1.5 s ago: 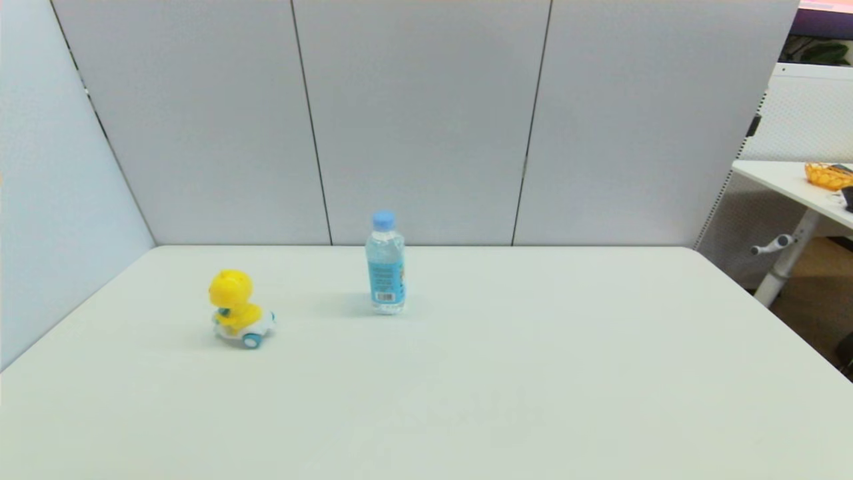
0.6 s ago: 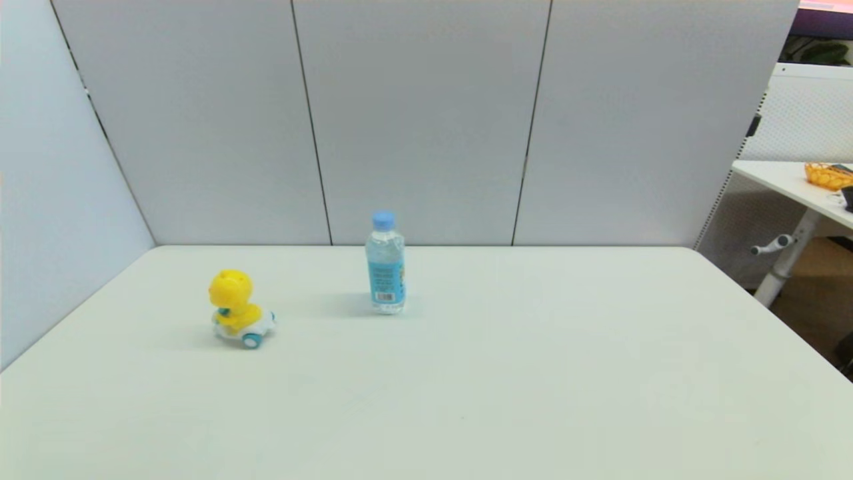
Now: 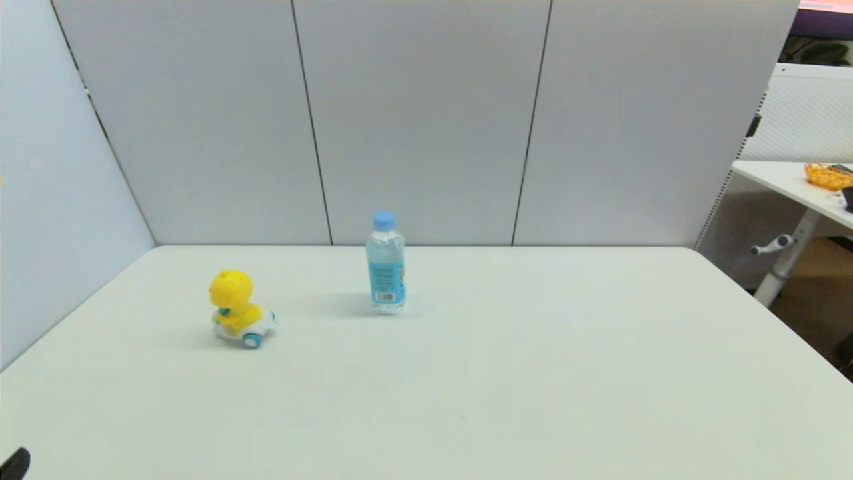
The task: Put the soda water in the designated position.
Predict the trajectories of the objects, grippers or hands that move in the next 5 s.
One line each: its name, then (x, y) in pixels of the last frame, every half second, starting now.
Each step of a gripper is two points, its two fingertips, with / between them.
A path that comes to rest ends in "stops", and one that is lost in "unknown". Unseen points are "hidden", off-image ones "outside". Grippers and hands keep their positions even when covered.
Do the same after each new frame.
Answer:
clear water bottle with blue cap and label: (385, 264) (385, 264) (385, 264) (385, 264) (385, 264) (385, 264) (385, 264) (384, 263) (379, 260) (370, 248) (330, 236)
robot's left gripper: outside (49, 205)/(155, 254) (286, 174)/(353, 217) (339, 205)/(399, 233) (355, 215)/(412, 231) (365, 214)/(419, 226) (361, 213)/(415, 224) (365, 210)/(411, 219) (381, 214)/(398, 217) (373, 201)/(390, 204) (337, 169)/(357, 171)

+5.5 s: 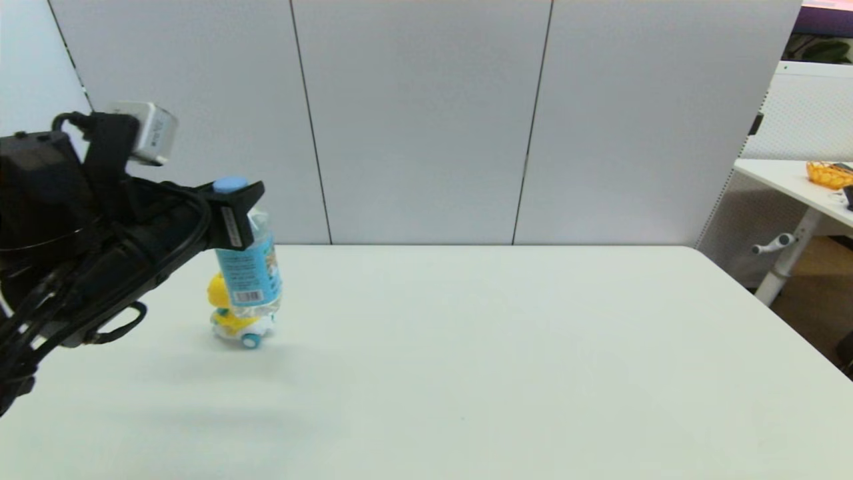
clear water bottle with blue cap and label: (247, 251) (170, 304) (161, 340) (175, 334) (189, 328) (193, 323) (200, 318) stops
robot's left gripper: (237, 182)/(261, 185) (151, 230)/(180, 232) (140, 267)/(170, 268) (161, 267)/(188, 268) (174, 264)/(199, 264) (173, 261)/(199, 261) (184, 259)/(208, 259) (185, 257)/(209, 257) (181, 252)/(197, 252) (180, 246)/(182, 246) (152, 243)/(202, 243)

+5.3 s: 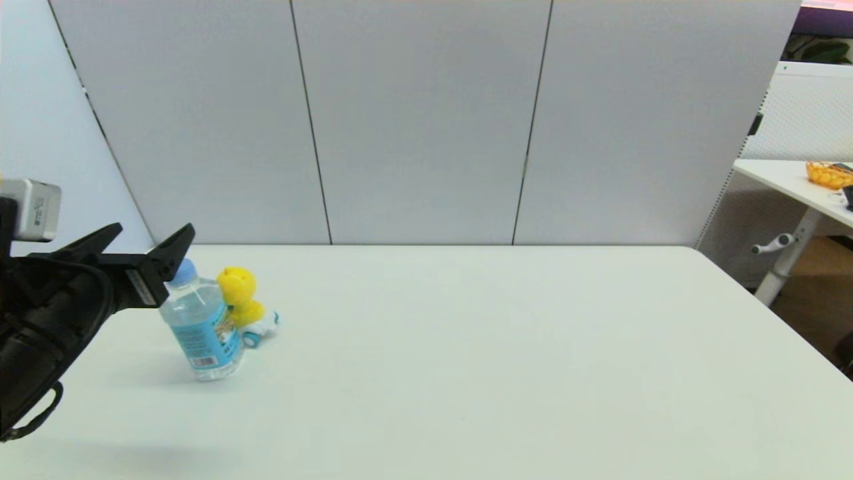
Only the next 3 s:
robot's left gripper: (117, 228)/(192, 229) outside/(94, 230) outside outside outside outside outside

